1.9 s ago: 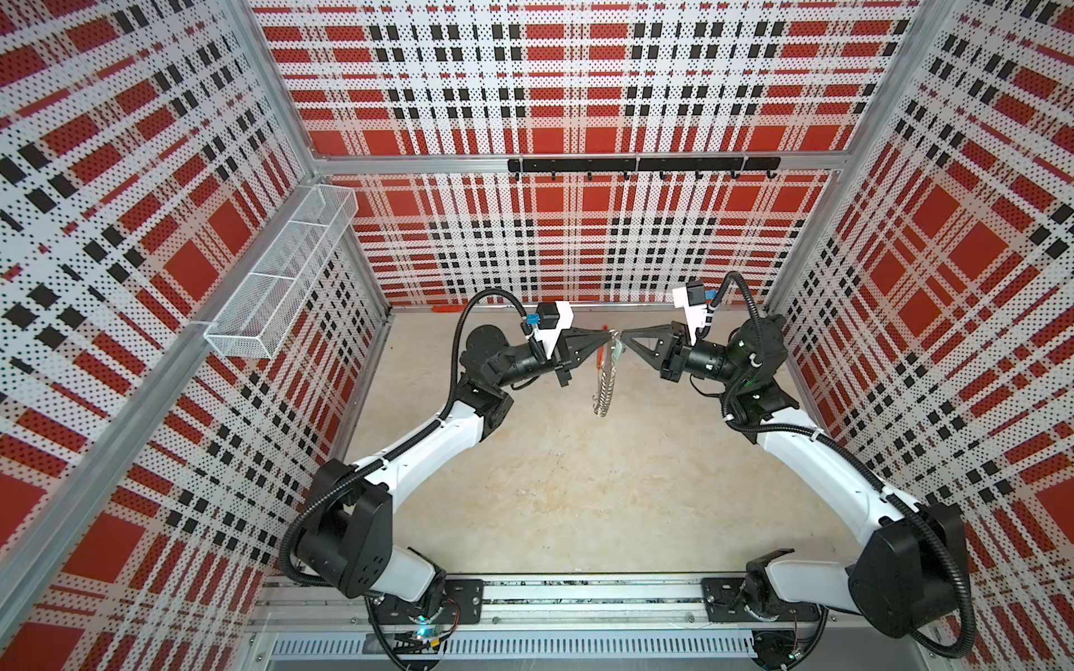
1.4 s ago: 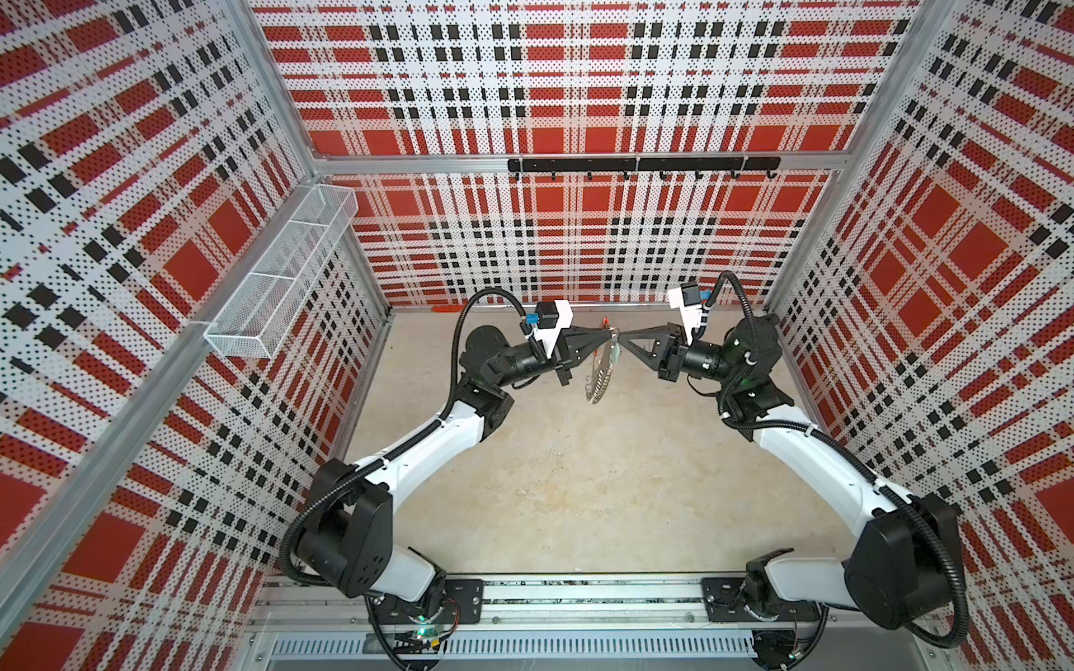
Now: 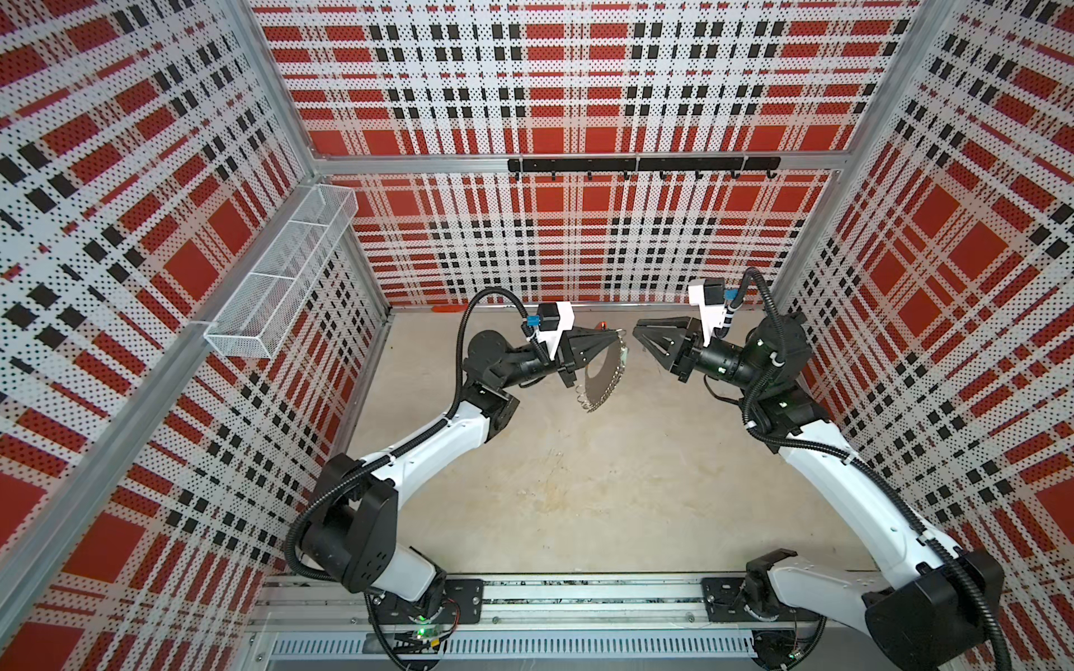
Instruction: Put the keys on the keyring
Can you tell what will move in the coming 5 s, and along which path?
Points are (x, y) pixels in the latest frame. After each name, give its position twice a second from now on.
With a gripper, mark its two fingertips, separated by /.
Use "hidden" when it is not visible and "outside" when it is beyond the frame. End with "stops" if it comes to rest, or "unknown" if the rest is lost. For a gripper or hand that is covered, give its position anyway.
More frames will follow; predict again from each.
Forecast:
grey keyring plate with red handle: (601, 367) (611, 366) stops

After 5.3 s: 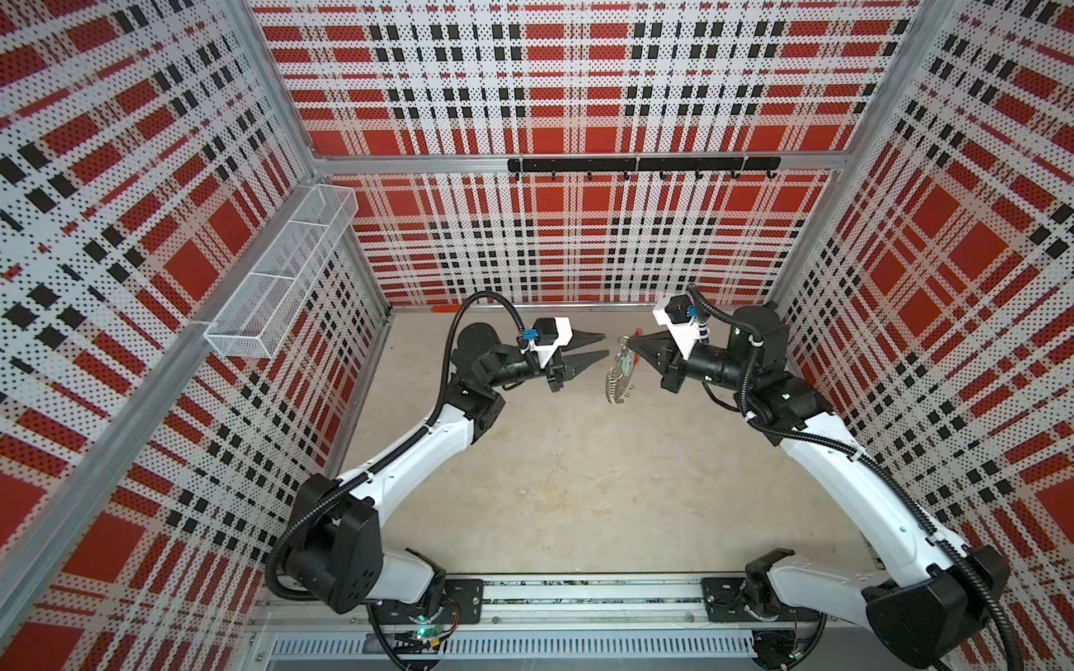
grey keyring plate with red handle: (623, 369) (624, 384) (614, 391) (619, 384) (621, 381) (616, 386) (617, 361) (614, 370) (611, 366) (605, 357) (600, 361)
robot's left gripper: (603, 337)/(606, 351) (609, 342)/(611, 352) (619, 349)/(621, 359) (622, 348)/(623, 358) (622, 354)/(622, 356) (623, 352)/(623, 353) (621, 334)/(621, 334) (614, 332)/(614, 333) (611, 328)/(612, 329) (607, 323)/(607, 324) (605, 322)/(605, 322)
robot's right gripper: (630, 342)/(630, 342) (632, 356)/(632, 356) (626, 360)/(627, 360) (626, 358)/(626, 358) (625, 358)/(625, 357) (625, 356)/(628, 351) (648, 336)/(658, 327) (635, 332)/(638, 327) (623, 337)/(625, 331) (616, 340)/(617, 337) (616, 335)/(616, 334)

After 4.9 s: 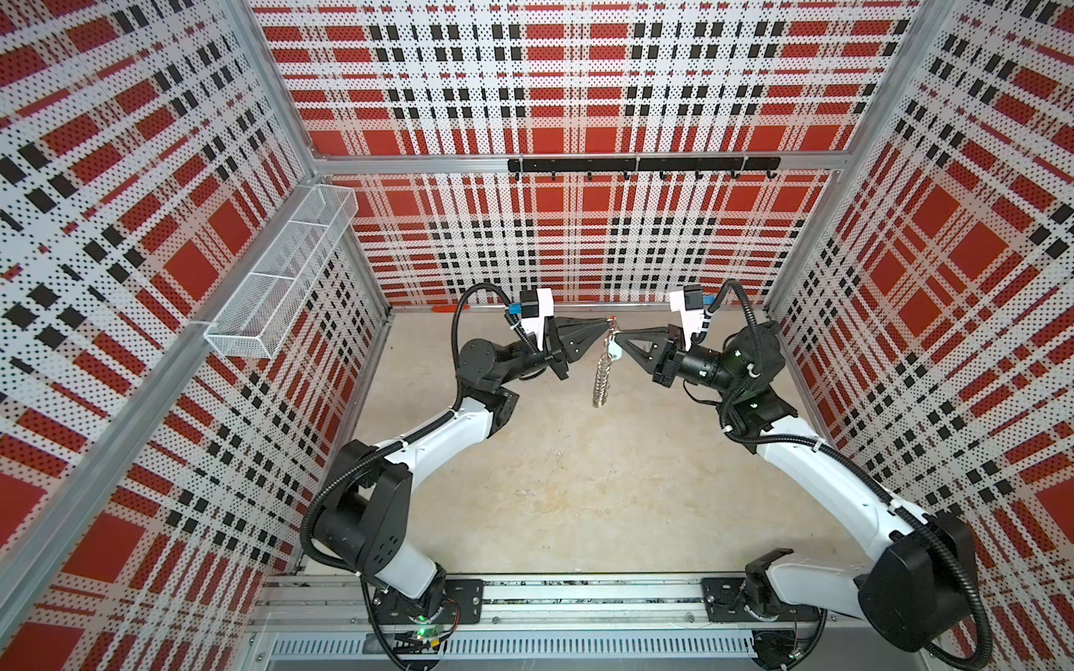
grey keyring plate with red handle: (604, 362) (586, 356) (575, 352) (617, 361) (600, 362) (591, 366) (592, 366) (603, 372) (618, 373) (603, 384) (601, 390)
key with mint green cap: (614, 347) (611, 347) (605, 349) (618, 345) (614, 348) (613, 351) (613, 352) (611, 354) (622, 361) (620, 370) (619, 376)
robot's left gripper: (606, 322)/(606, 322) (604, 321)/(604, 322) (603, 322)/(603, 323) (604, 325)/(604, 326) (605, 330)/(606, 330) (607, 331)/(607, 332) (608, 332)/(608, 332) (608, 330)/(608, 331) (596, 340)/(598, 349) (595, 351)/(596, 359) (608, 355)/(608, 360)

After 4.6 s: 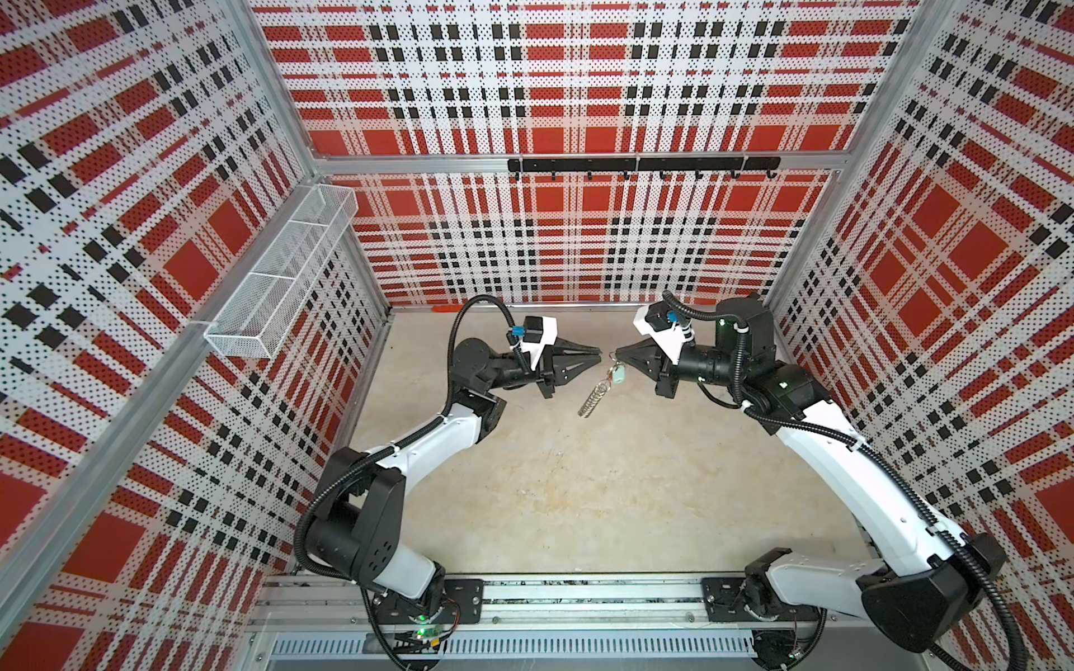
grey keyring plate with red handle: (599, 388) (602, 390) (619, 393) (607, 389) (597, 391) (616, 384) (613, 373) (602, 373) (602, 366) stops
key with mint green cap: (619, 372) (619, 376) (621, 379) (618, 381) (613, 377) (618, 374) (617, 365) (613, 361) (613, 354) stops
robot's left gripper: (599, 352)/(600, 359) (608, 354)/(609, 361) (608, 353)/(609, 362) (609, 354)/(609, 361) (609, 357)/(610, 362) (610, 358)/(610, 359) (610, 349)/(610, 349) (608, 342)/(608, 342) (608, 338)/(608, 339) stops
robot's right gripper: (616, 355)/(617, 355) (615, 358)/(615, 358) (614, 360)/(614, 359) (612, 361)/(612, 361) (611, 357)/(611, 357) (609, 356)/(613, 347) (632, 359)/(642, 345) (613, 365)/(621, 348) (607, 354)/(609, 349) stops

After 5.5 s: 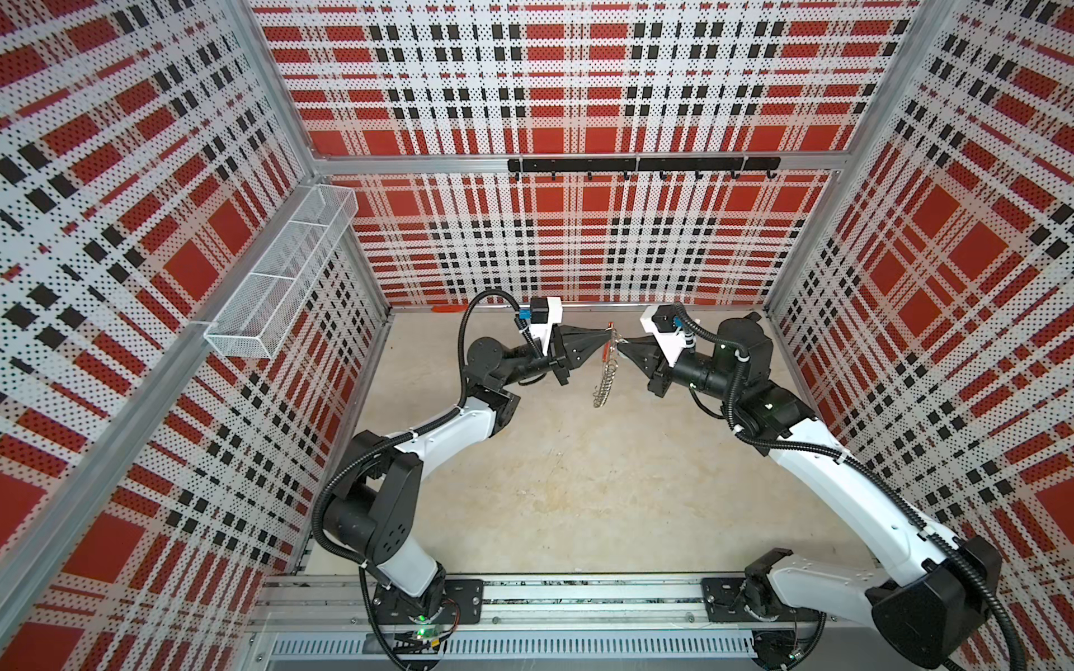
grey keyring plate with red handle: (606, 366) (614, 367) (611, 369) (611, 365) (643, 370) (657, 372) (661, 365) stops
key with mint green cap: (621, 344) (626, 341) (628, 342) hidden hidden hidden (658, 357) stops
robot's left gripper: (607, 333)/(607, 334) (610, 336)/(610, 337) (610, 336)/(610, 337) (611, 334)/(611, 335) (647, 350)/(647, 350) (659, 349)/(663, 353) (615, 347)/(644, 375) (576, 379)/(595, 417) (502, 388)/(538, 413) (438, 406)/(481, 411) (418, 407)/(461, 402)
robot's right gripper: (619, 345)/(620, 343) (629, 338)/(630, 336) (631, 346)/(637, 338) (669, 339)/(694, 328) (719, 337)/(746, 337) (728, 347)/(756, 348) (724, 362)/(760, 364) (721, 406)/(755, 410) (718, 407)/(749, 410) (711, 395)/(751, 399) (708, 391)/(752, 396)

